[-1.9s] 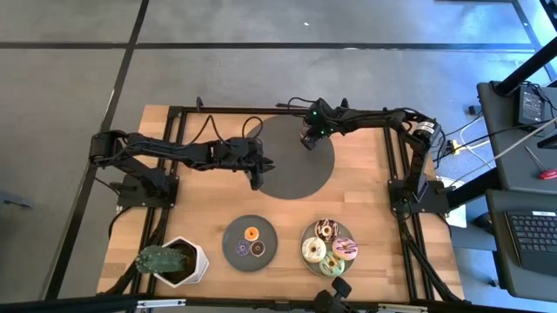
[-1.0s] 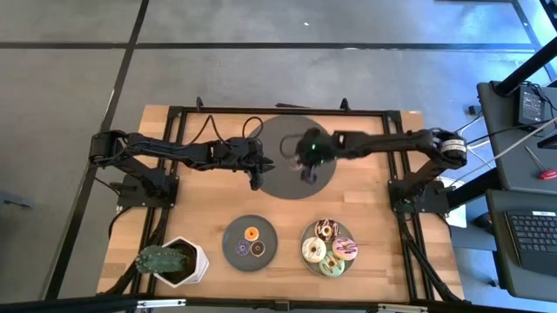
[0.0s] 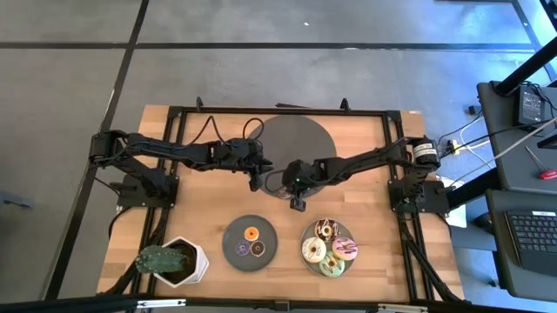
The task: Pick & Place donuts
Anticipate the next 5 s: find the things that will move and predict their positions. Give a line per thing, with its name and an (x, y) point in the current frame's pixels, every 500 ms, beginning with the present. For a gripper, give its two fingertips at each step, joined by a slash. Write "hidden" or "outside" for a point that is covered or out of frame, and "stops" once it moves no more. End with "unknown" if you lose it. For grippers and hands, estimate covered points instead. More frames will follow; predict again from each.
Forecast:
robot's left gripper: (272, 164)/(273, 168) (272, 164)/(273, 168) (285, 172)/(285, 177) (286, 183)/(287, 187) stops
robot's right gripper: (287, 191)/(287, 190) (287, 187)/(288, 182) (307, 184)/(309, 177) (316, 185)/(318, 179) stops

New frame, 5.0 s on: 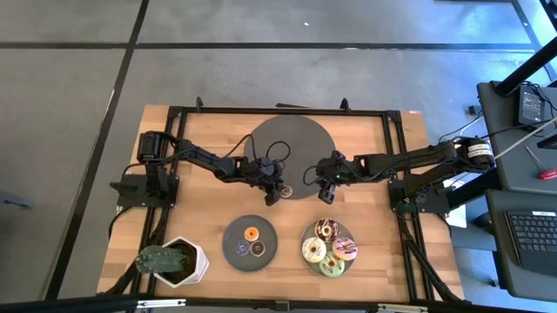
small brown frosted donut: (285, 191) (285, 191) (286, 191) (288, 191) (281, 203) (273, 222) (263, 242) (255, 244) (253, 244) stops
robot's left gripper: (283, 183)/(285, 188) (283, 183)/(285, 189) (285, 185)/(286, 190) (287, 188)/(288, 189) (287, 188)/(287, 188) (275, 219)/(275, 219) (263, 242)/(263, 243) (258, 238)/(258, 239) (253, 239)/(253, 240) stops

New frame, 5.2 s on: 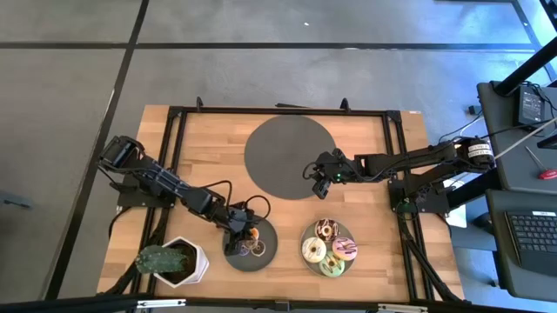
robot's left gripper: (252, 237)/(252, 239) (252, 236)/(251, 242) (256, 225)/(255, 232) (259, 189)/(258, 196) (241, 172)/(241, 178) (227, 166)/(227, 172) (222, 159)/(222, 164) (220, 156)/(220, 161) stops
robot's right gripper: (310, 175)/(313, 170) (310, 175)/(313, 170) (310, 176)/(313, 169) (329, 177)/(331, 170) (346, 176)/(347, 169) (353, 174)/(354, 167) (353, 173)/(354, 166) (350, 175)/(350, 168) stops

